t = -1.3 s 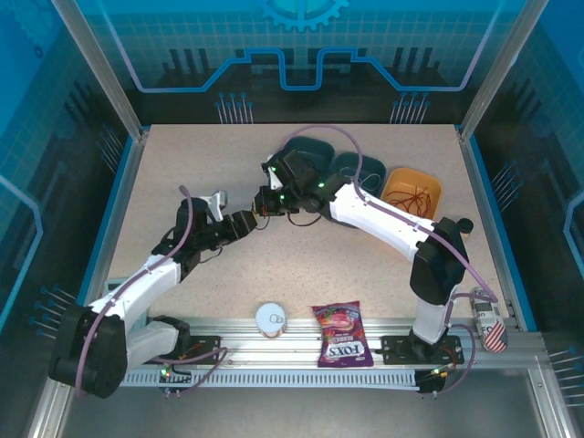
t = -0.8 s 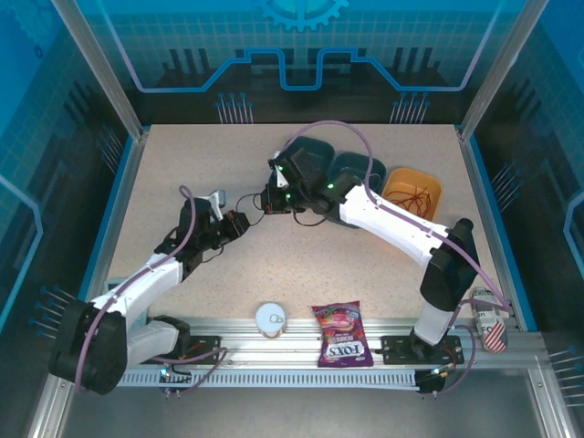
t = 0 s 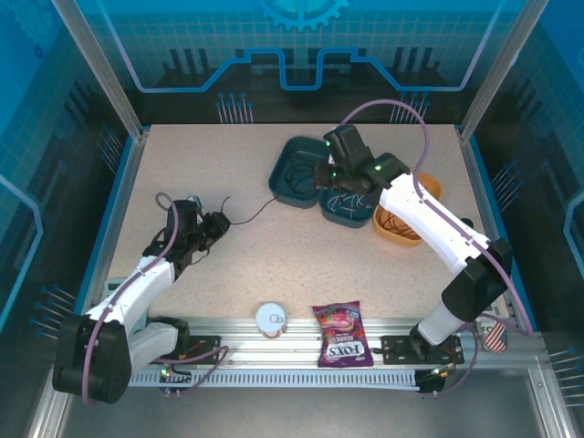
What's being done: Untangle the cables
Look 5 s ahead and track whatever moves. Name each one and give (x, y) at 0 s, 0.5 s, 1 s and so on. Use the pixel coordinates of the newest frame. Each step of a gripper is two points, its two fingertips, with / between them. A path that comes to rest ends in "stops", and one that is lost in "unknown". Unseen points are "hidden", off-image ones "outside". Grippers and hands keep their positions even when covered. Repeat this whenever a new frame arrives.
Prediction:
thin black cable: (262, 207) (290, 166) (304, 160) (304, 168) (303, 174) stops
robot's left gripper: (221, 225)/(226, 221) (212, 230)/(233, 213) (208, 231)/(230, 214) (207, 234)/(229, 217) (206, 235)/(229, 218) (206, 235)/(229, 219) (203, 232)/(227, 216) (179, 229)/(208, 217) (171, 235)/(203, 227) (173, 224)/(205, 219) (181, 212)/(211, 209)
robot's right gripper: (321, 176)/(321, 176) (307, 142)/(307, 142) (304, 131)/(304, 131) (305, 144)/(305, 144) (304, 159)/(304, 159) (294, 174)/(302, 173) (300, 171)/(324, 169) (349, 189)/(385, 189) (386, 212)/(421, 214) (389, 202)/(424, 204) (390, 205)/(426, 207)

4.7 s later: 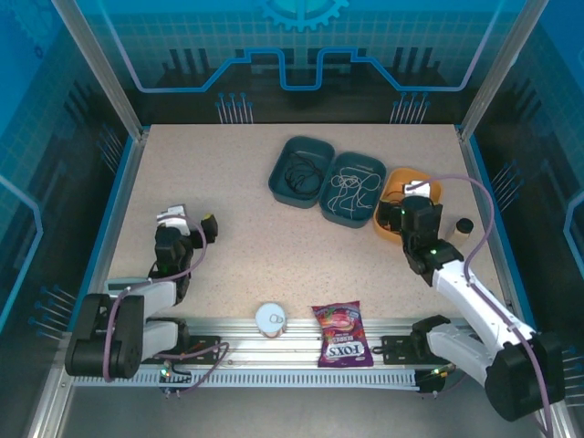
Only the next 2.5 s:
robot's left gripper: (177, 220)/(207, 215) (185, 212)/(214, 210) (196, 200)/(224, 202) stops
robot's right gripper: (389, 202)/(425, 204) (388, 206)/(423, 207) (388, 211)/(422, 210) (383, 207)/(414, 206) (375, 204)/(405, 199) (374, 205)/(403, 200)

